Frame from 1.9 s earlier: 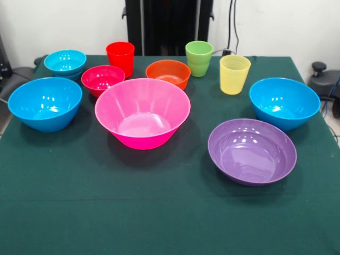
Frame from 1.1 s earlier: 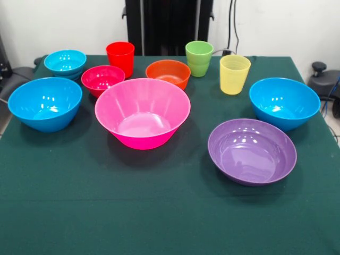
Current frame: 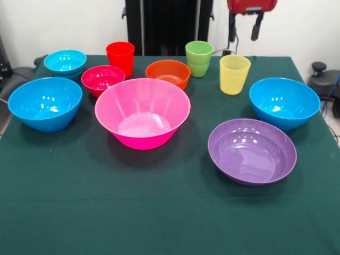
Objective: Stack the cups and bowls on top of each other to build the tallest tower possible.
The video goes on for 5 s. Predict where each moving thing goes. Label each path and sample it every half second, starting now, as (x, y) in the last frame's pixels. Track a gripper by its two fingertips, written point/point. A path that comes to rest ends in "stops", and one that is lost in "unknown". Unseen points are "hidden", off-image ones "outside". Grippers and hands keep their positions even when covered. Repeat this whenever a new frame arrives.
gripper: (253, 42)/(236, 43) (236, 50)/(221, 51) (214, 50)/(199, 51) (208, 49)/(192, 49) (208, 48)/(192, 48) (207, 47)/(191, 48) (202, 48)/(186, 49) (205, 51)/(189, 52) (206, 53)/(190, 55) (210, 58)/(194, 60) (221, 63)/(206, 66)

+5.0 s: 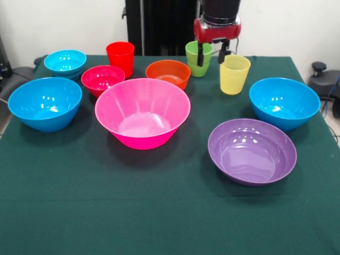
yellow cup: (234, 74) (232, 74) (227, 72) (232, 74) stops
gripper: (221, 63)/(206, 66) (219, 65)/(204, 67) (209, 65)/(195, 67) (208, 60)/(194, 63) (209, 47)/(194, 49) (214, 32)/(198, 34) (220, 16)/(202, 17) (220, 13)/(202, 14) (225, 30)/(208, 32) (234, 59)/(217, 61) (239, 77)/(221, 79)

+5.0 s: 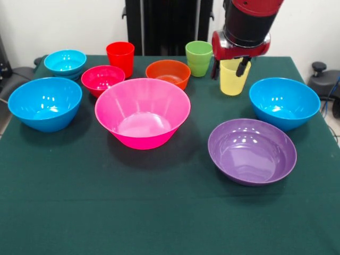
gripper: (239, 77)/(221, 79) (242, 77)/(223, 79) (251, 86)/(230, 89) (263, 100)/(241, 102) (261, 110)/(240, 112) (253, 131)/(232, 134) (247, 132)/(227, 135) (243, 132)/(223, 134) (241, 130)/(221, 132) (241, 130)/(221, 132) (240, 128)/(220, 130)

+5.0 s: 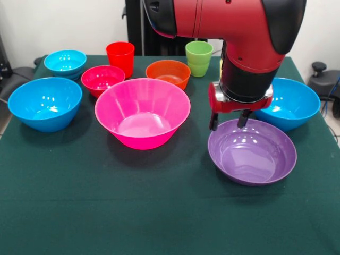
gripper: (240, 129)/(220, 131) (236, 124)/(216, 126) (233, 106)/(212, 107) (233, 103)/(211, 104) (232, 105)/(210, 106) (230, 103)/(209, 104) (229, 101)/(209, 103) (229, 92)/(209, 94) (230, 77)/(210, 78) (234, 107)/(212, 108) (231, 116)/(206, 117)

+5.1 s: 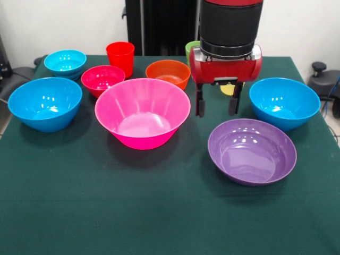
gripper: (231, 116)/(207, 117) (235, 116)/(212, 117) (233, 117)/(211, 118) (232, 121)/(209, 123) (230, 127)/(209, 128) (228, 134)/(207, 136) (228, 139)/(208, 141) (230, 139)/(210, 141) (231, 146)/(211, 148) (232, 152)/(212, 154) (232, 153)/(212, 155)

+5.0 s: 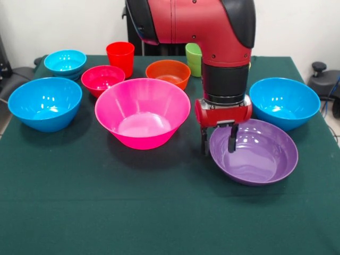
purple bowl: (253, 152) (253, 152) (253, 152) (256, 152) (255, 152) (255, 152) (255, 152) (255, 152) (261, 152) stops
gripper: (232, 153)/(212, 155) (228, 150)/(209, 153) (226, 151)/(207, 153) (232, 154)/(214, 156) (232, 153)/(214, 155) (232, 153)/(214, 155) (232, 153)/(214, 155) (232, 153)/(214, 155) (228, 154)/(220, 155) stops

